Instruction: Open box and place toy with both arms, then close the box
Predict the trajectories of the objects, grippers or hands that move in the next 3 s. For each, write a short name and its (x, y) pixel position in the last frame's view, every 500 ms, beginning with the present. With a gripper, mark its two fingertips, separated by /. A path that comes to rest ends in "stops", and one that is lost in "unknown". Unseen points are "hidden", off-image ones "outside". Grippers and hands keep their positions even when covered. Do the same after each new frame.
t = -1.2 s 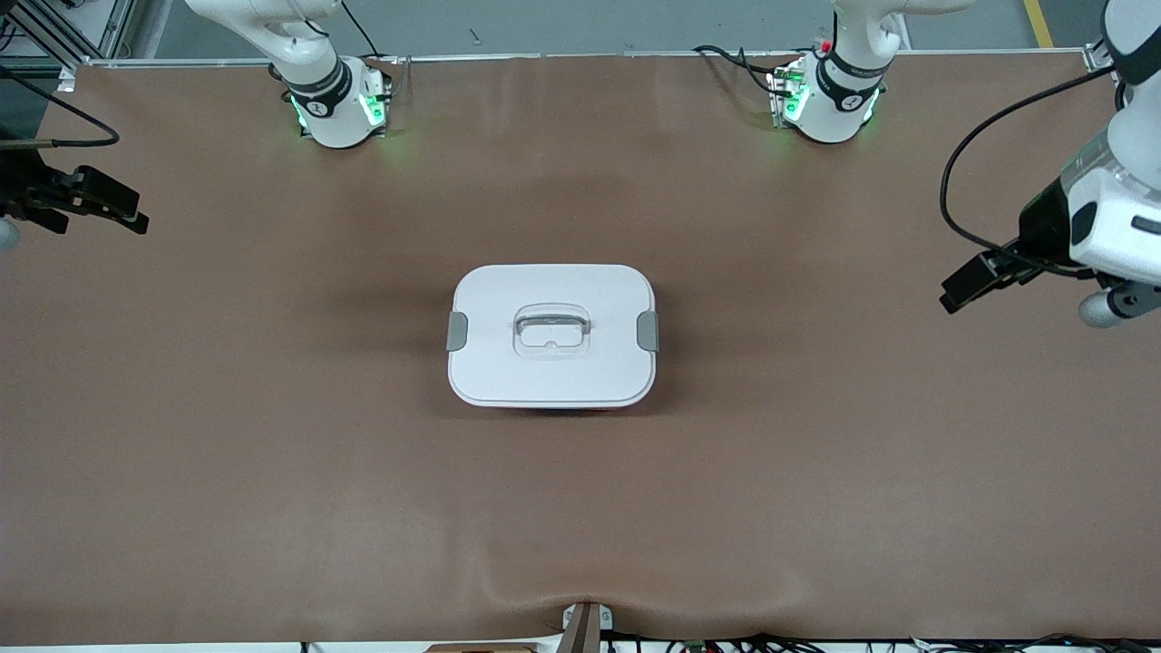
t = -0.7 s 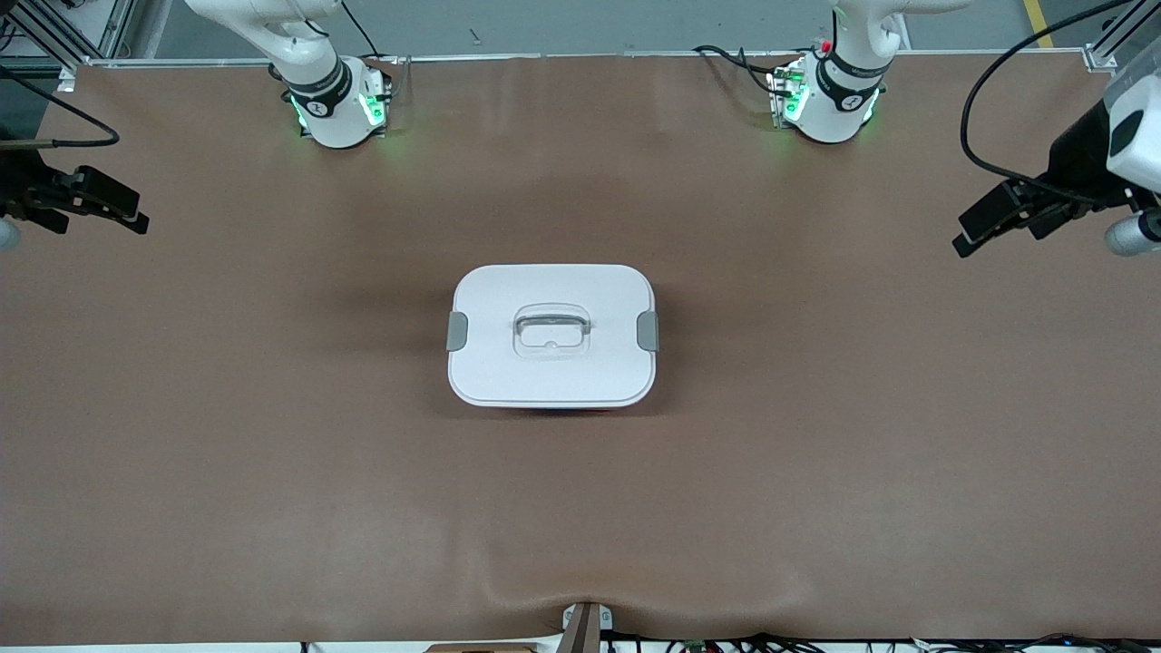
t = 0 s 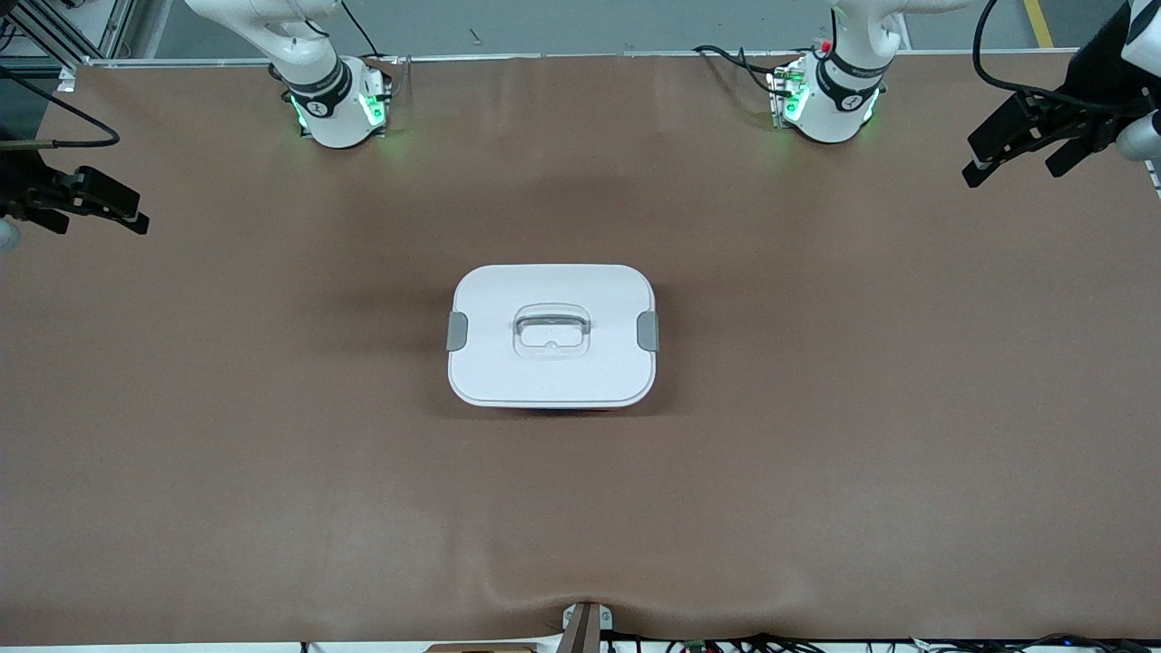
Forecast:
robot's left gripper: (969, 183)/(1046, 173) (960, 210)/(1035, 198) (961, 207)/(1041, 204) (964, 211)/(1043, 207) (990, 215)/(1068, 207) stops

